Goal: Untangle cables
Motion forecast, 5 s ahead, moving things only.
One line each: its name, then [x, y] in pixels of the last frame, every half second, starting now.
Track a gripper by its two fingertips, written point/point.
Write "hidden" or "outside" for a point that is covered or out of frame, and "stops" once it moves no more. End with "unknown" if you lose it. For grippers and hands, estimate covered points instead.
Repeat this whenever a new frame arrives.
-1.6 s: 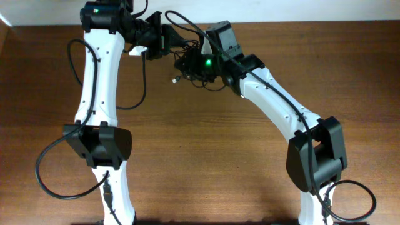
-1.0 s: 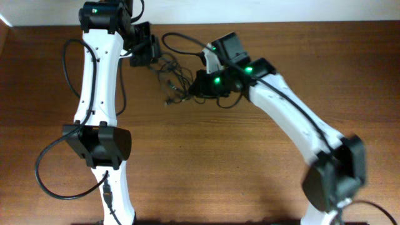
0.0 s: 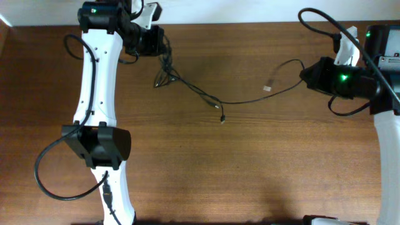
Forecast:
long black cable: [175, 74] [188, 64] [202, 55] [207, 51] [209, 51] [203, 47] [143, 74] [171, 67] [199, 60] [201, 63] [204, 61]
thick black USB cable: [182, 81] [195, 73] [207, 65] [214, 61] [215, 61] [220, 58] [151, 79] [176, 75] [201, 71] [204, 74] [206, 72]
thin black cable: [236, 91] [231, 91] [225, 91] [221, 93] [216, 96] [216, 89] [154, 88] [168, 88] [182, 89] stops
robot's left gripper: [166, 50]/[166, 50] [144, 39]/[144, 39] [173, 36]/[173, 36] [196, 32]/[196, 32] [200, 30]/[200, 30] [171, 39]/[171, 39] [137, 46]/[137, 46] [197, 42]/[197, 42] [199, 43]/[199, 43] [212, 47]/[212, 47] [213, 39]/[213, 39]
robot's right gripper: [302, 74]/[302, 74] [380, 81]/[380, 81] [324, 76]/[337, 85] [231, 69]/[247, 66] [217, 58]/[228, 54] [269, 42]/[269, 42] [382, 59]/[382, 59] [221, 55]/[232, 63] [221, 60]/[233, 71] [207, 65]/[218, 73] [210, 71]/[211, 72]

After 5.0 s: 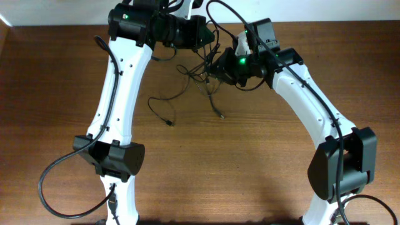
long black cable: [204, 61] [199, 61] [194, 61] [190, 63] [184, 65] [179, 66] [177, 66] [174, 65] [181, 43] [196, 48] [193, 56]
thick black USB cable: [206, 72] [203, 72] [200, 73] [198, 74] [199, 76] [196, 78] [193, 79] [190, 79] [189, 61] [195, 67] [194, 74]
thin black cable: [184, 91] [182, 92] [181, 92] [182, 91] [189, 86] [200, 85] [201, 90] [202, 95] [203, 91] [214, 90] [213, 92]
robot's left gripper: [213, 39]/[213, 39] [200, 36]/[200, 36] [197, 40]/[197, 40] [195, 40]/[195, 40] [174, 45]/[174, 45] [166, 53]/[166, 53] [166, 57]/[166, 57] [168, 62]/[168, 62] [165, 6]/[166, 6] [192, 16]/[192, 16] [192, 19]/[193, 19]
robot's right gripper: [210, 71]/[211, 72] [204, 92]/[211, 92] [211, 72]/[220, 75] [194, 68]/[201, 80] [217, 52]/[217, 52] [266, 69]/[266, 69] [262, 77]/[262, 77] [269, 89]/[269, 89] [268, 110]/[281, 113] [211, 30]/[228, 36] [198, 45]/[200, 47]

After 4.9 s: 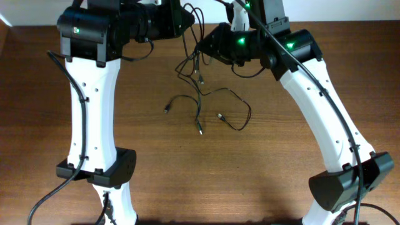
long black cable: [194, 52] [191, 70] [189, 87] [186, 104] [188, 105] [210, 74] [212, 68] [212, 74] [208, 76] [206, 67] [206, 64]
thick black USB cable: [194, 71] [193, 83] [191, 94] [190, 106] [191, 106] [210, 79] [212, 73] [212, 79] [210, 80] [211, 72] [214, 70]
thin black cable: [214, 92] [211, 91] [208, 89] [205, 88] [205, 88] [207, 92] [211, 92] [215, 96] [218, 98] [221, 89] [223, 83]
robot's left gripper: [192, 19]/[193, 19] [164, 37]/[164, 37] [191, 28]/[194, 28] [183, 79]/[187, 79] [184, 99]/[190, 100] [199, 61]/[199, 61] [200, 48]/[200, 48] [183, 52]/[183, 52] [201, 54]/[201, 54] [205, 17]/[205, 17] [152, 38]/[152, 38]
robot's right gripper: [198, 46]/[202, 48] [268, 36]/[268, 36] [260, 48]/[271, 53] [271, 50]/[286, 57] [271, 50]/[286, 58] [256, 51]/[272, 57] [212, 44]/[223, 49] [284, 27]/[291, 35] [231, 73]/[250, 72] [218, 51]/[221, 53] [297, 49]/[310, 56]

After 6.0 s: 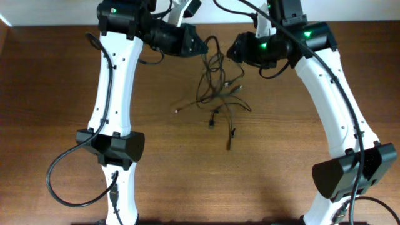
long black cable: [214, 80] [211, 81] [210, 77] [216, 65] [207, 70] [198, 69] [190, 64] [181, 61] [168, 63] [149, 57] [73, 58]
thick black USB cable: [219, 91] [219, 92] [219, 91] [220, 76] [213, 83] [205, 86] [198, 86] [191, 89] [188, 99] [199, 100] [215, 114]
thin black cable: [225, 95] [224, 95] [228, 109] [233, 98] [229, 93] [226, 93] [224, 94] [222, 95] [222, 98] [229, 101] [243, 111]
robot's left gripper: [209, 49]/[209, 49] [208, 49]/[208, 49] [191, 50]/[191, 50] [199, 37]/[199, 37] [194, 40]/[194, 40] [178, 47]/[178, 47] [184, 22]/[184, 22] outside outside outside outside
robot's right gripper: [228, 54]/[243, 58] [206, 52]/[215, 58] [246, 44]/[246, 45] [262, 50]/[274, 56] [211, 57]/[223, 63] [224, 58]/[224, 58] [296, 41]/[302, 46] [239, 50]/[254, 53] [179, 70]/[196, 66] [242, 57]/[243, 57] [281, 93]/[283, 94]

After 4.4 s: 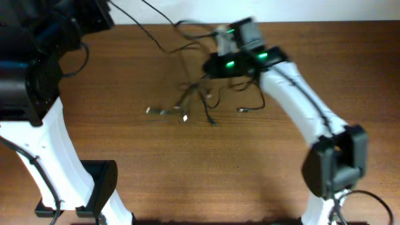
long black cable: [164, 56] [88, 58] [32, 70] [41, 115] [35, 153] stops
thick black USB cable: [196, 97] [212, 111] [224, 122] [224, 122] [224, 122] [224, 122] [224, 122] [224, 122] [207, 91] [179, 51] [175, 52]
thin black cable: [226, 99] [240, 109] [251, 117] [251, 117] [251, 117] [251, 117] [251, 117] [251, 117] [237, 98] [201, 79] [198, 85]
robot's left gripper: outside outside outside outside [7, 144]/[8, 143] outside/[13, 65] [154, 71]/[185, 74] [170, 127]/[189, 127] [172, 39]/[172, 39] [161, 17]/[161, 17] [161, 17]/[161, 17]
robot's right gripper: [198, 70]/[198, 70] [281, 92]/[283, 92] [262, 92]/[268, 94] [257, 95]/[264, 97] [257, 97]/[264, 98] [258, 96]/[265, 97] [270, 67]/[283, 68] [280, 70]/[297, 72] [280, 71]/[297, 73] [214, 43]/[230, 51] [176, 58]/[188, 66]

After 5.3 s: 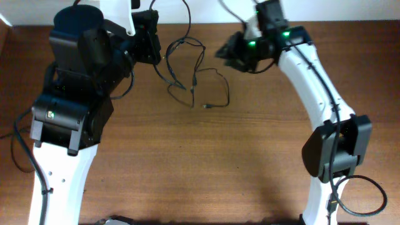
thick black USB cable: [176, 51] [173, 59] [175, 64] [131, 79] [86, 94] [63, 103] [69, 103] stops
thin black cable: [201, 83] [196, 91] [244, 84] [261, 93] [277, 102] [280, 107] [262, 109] [244, 122] [240, 131] stops
robot's left gripper: [155, 15]/[155, 15] [153, 23]/[153, 23] [32, 37]/[32, 37] outside outside [11, 103]/[40, 90] [84, 54]/[110, 46] [191, 89]/[213, 102] [216, 103]/[228, 118] [227, 106]/[240, 125] [223, 111]/[227, 115]
robot's right gripper: [217, 55]/[225, 62] [190, 78]/[203, 87] [340, 64]/[340, 64] [391, 89]/[391, 89] [331, 72]/[331, 72] [331, 73]/[331, 73] [233, 64]/[238, 65] [302, 77]/[322, 85] stops

